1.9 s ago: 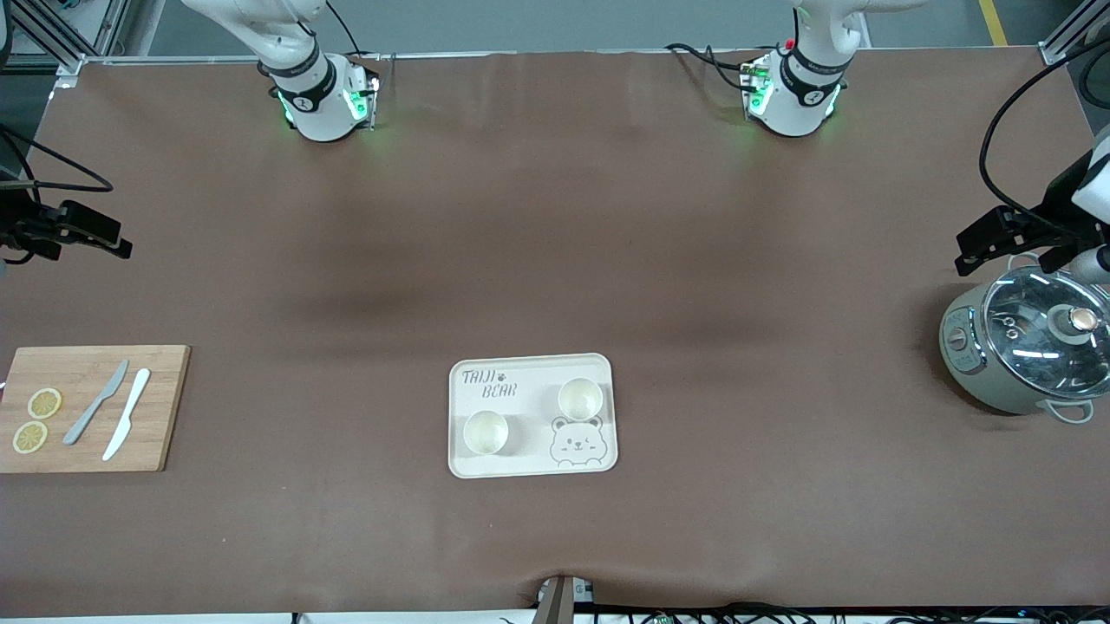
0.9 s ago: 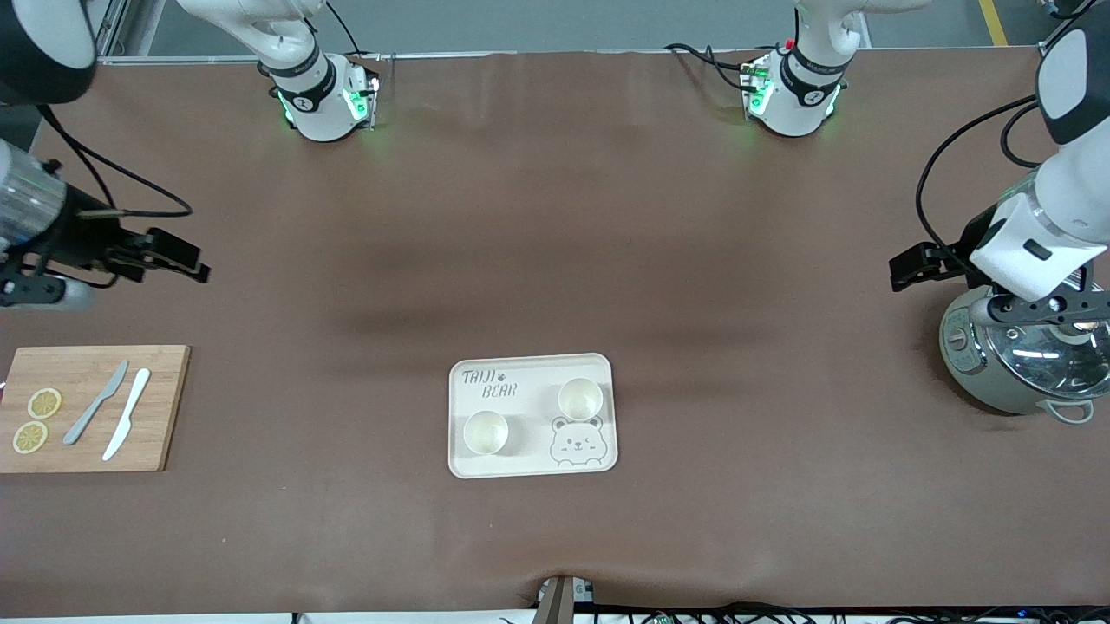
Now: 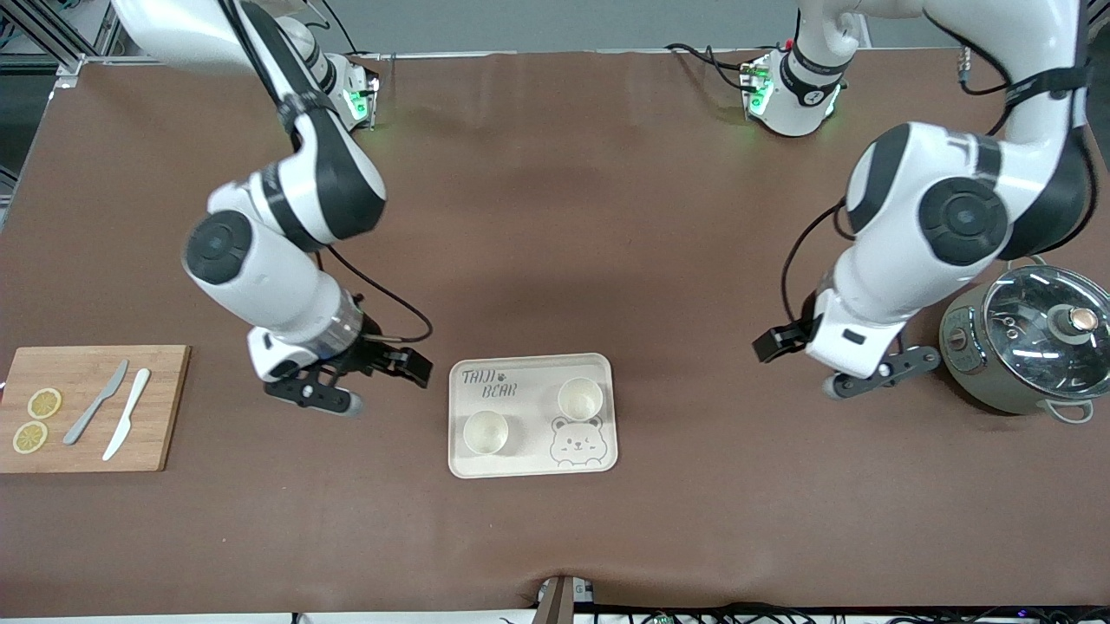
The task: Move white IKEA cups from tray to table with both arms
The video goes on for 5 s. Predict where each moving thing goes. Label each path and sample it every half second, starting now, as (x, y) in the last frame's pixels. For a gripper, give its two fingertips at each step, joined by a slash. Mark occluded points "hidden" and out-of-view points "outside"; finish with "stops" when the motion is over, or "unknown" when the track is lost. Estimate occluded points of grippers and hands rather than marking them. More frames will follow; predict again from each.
white cup: (486, 432) (486, 432) (486, 432) (486, 432) (486, 432) (486, 432) (486, 429) (486, 424) (472, 423) (441, 422) (401, 421)
white cup: (581, 399) (581, 399) (581, 399) (581, 399) (581, 399) (581, 399) (584, 402) (598, 410) (637, 418) (694, 426) (748, 433)
robot's left gripper: (764, 357)/(820, 338) (690, 396)/(741, 373) (627, 401)/(674, 380) (591, 398)/(636, 378) (579, 397)/(623, 379) (579, 404)/(616, 385) (594, 400)/(600, 397) (610, 406)/(612, 406) (646, 411)/(647, 410) (704, 421)/(705, 421) (772, 429)/(774, 428)
robot's right gripper: (376, 372)/(427, 383) (410, 404)/(456, 414) (426, 416)/(471, 425) (436, 418)/(480, 426) (448, 417)/(493, 422) (449, 419)/(494, 423) (463, 423)/(484, 425) (472, 425)/(475, 425) (472, 425)/(475, 425) (463, 424)/(465, 424) (371, 424)/(373, 424)

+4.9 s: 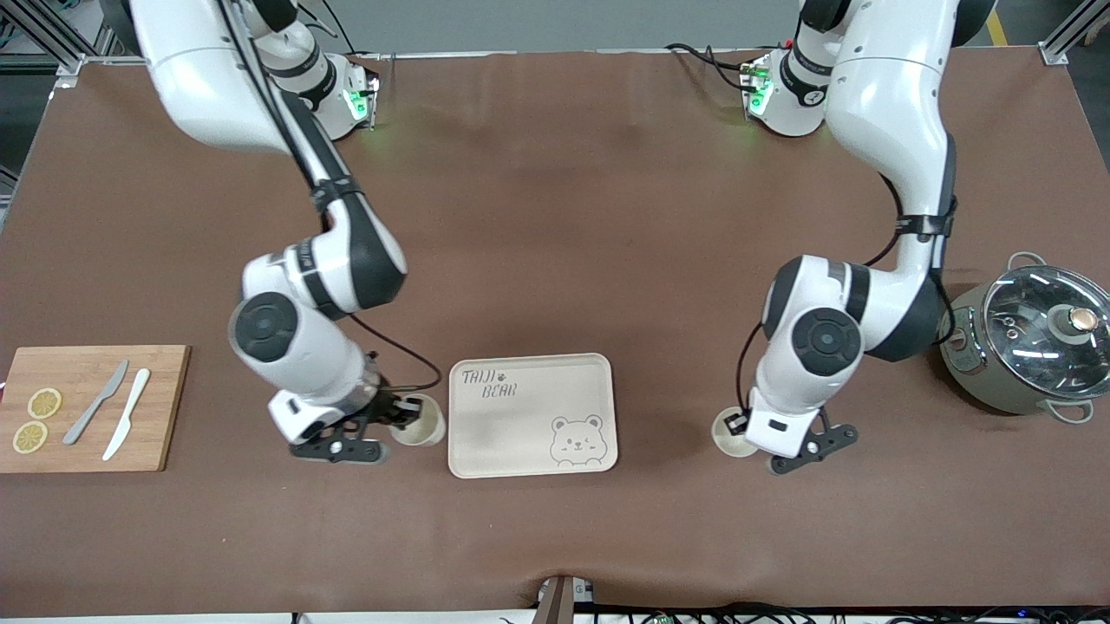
white cup: (418, 421) (359, 420) (301, 420) (275, 417) (277, 417) (281, 420) stops
white cup: (735, 432) (781, 438) (827, 444) (842, 445) stops
robot's left gripper: (752, 426)/(753, 425) (826, 438)/(827, 437) (864, 447)/(865, 446) (859, 443)/(860, 442) (849, 444)/(863, 439) (847, 456)/(892, 439) (874, 457)/(924, 440) (897, 431)/(954, 417) (915, 381)/(978, 371) (930, 314)/(999, 308) (948, 289)/(1021, 283)
robot's right gripper: (400, 424)/(403, 424) (316, 428)/(318, 428) (260, 428)/(262, 427) (264, 428)/(267, 427) (258, 426)/(260, 425) (269, 432)/(271, 431) (269, 434)/(276, 431) (244, 445)/(285, 430) (219, 438)/(267, 419) (172, 398)/(225, 376) (95, 292)/(159, 277)

